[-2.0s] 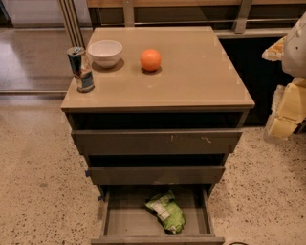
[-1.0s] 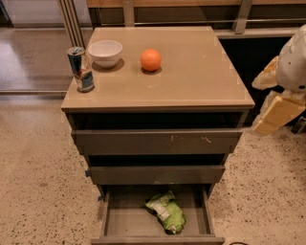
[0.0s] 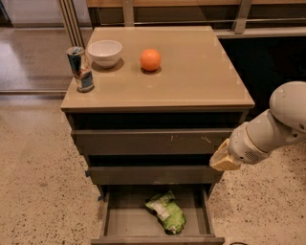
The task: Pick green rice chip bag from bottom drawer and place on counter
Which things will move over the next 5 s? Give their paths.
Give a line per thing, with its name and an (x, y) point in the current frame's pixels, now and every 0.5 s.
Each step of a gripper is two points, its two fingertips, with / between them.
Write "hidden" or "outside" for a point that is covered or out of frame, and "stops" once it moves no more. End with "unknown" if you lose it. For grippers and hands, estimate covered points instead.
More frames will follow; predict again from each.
white robot gripper with yellow fingers: (213, 167)/(210, 163) (213, 172)/(209, 167) (209, 184)/(206, 180) (201, 190)/(198, 187) (198, 193)/(196, 189) (189, 201)/(187, 197) (180, 209)/(178, 205) (179, 215)/(178, 207) (177, 224)/(181, 203) (175, 233)/(184, 200) (172, 235)/(183, 198)

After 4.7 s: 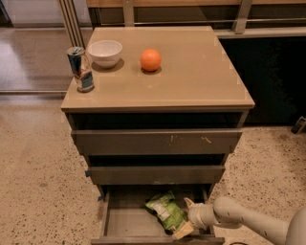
white robot gripper with yellow fingers: (175, 236)/(185, 199) (171, 234)/(182, 198) (169, 227)/(176, 202) (169, 227)/(177, 202) (169, 228)/(178, 202) (168, 231)/(180, 201) (168, 229)/(178, 203) (169, 225)/(175, 206) (169, 223)/(174, 209) (172, 224)/(175, 210) (176, 225)/(176, 211)

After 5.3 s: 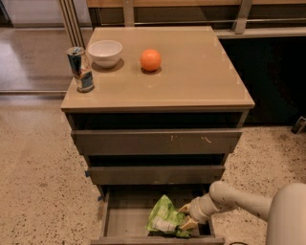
green rice chip bag: (168, 218) (172, 223) (171, 222) (170, 216) (169, 209) (169, 198) (168, 179) (169, 175) (169, 165) (185, 125) (191, 108)
white robot gripper with yellow fingers: (180, 228)/(178, 212) (185, 231)/(180, 215) (185, 230)/(179, 214) (185, 225)/(179, 208) (185, 219)/(179, 201) (186, 210)/(180, 191) (187, 192)/(183, 172) (188, 188)/(184, 167) (188, 177)/(186, 156) (206, 138)/(204, 114) (212, 120)/(211, 96)

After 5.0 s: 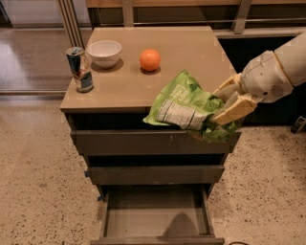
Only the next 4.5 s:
green rice chip bag: (191, 108) (190, 102) (192, 83) (193, 70) (194, 67) (191, 70) (189, 73) (188, 72) (189, 73) (190, 75)
white robot gripper with yellow fingers: (212, 120)/(211, 96) (210, 113)/(210, 90) (208, 93)/(211, 72) (206, 78)/(211, 59) (203, 75)/(211, 59) (200, 77)/(208, 63) (197, 79)/(205, 66) (196, 79)/(204, 65) (197, 84)/(210, 58) (197, 89)/(215, 52)

